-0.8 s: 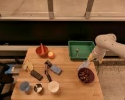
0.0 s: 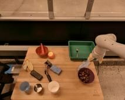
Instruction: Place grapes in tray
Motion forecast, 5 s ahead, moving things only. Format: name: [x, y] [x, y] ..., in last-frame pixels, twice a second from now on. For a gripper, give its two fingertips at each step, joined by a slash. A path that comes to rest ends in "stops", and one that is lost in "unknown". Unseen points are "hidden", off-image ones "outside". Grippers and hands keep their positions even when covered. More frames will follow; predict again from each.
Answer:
robot's right gripper: [89, 61]/[101, 62] [89, 61]/[101, 62] [89, 61]/[101, 62] [88, 61]/[100, 63] [85, 66]/[97, 66] [84, 69]/[96, 70] [84, 71]/[95, 73] [83, 74]/[94, 77] [81, 75]/[92, 78] [80, 74]/[91, 77] [83, 75]/[88, 76]

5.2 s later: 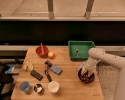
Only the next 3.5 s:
bunch of dark red grapes: [85, 76] [86, 74] [88, 64] [88, 55] [88, 46] [86, 48] [85, 51] [86, 52]
robot's right gripper: [85, 75]/[87, 76] [87, 72]/[88, 72] [90, 61]/[91, 62] [92, 51]/[93, 51] [92, 43]/[92, 43] [89, 45]/[90, 45] [84, 47]/[91, 50] [84, 46]/[93, 51]

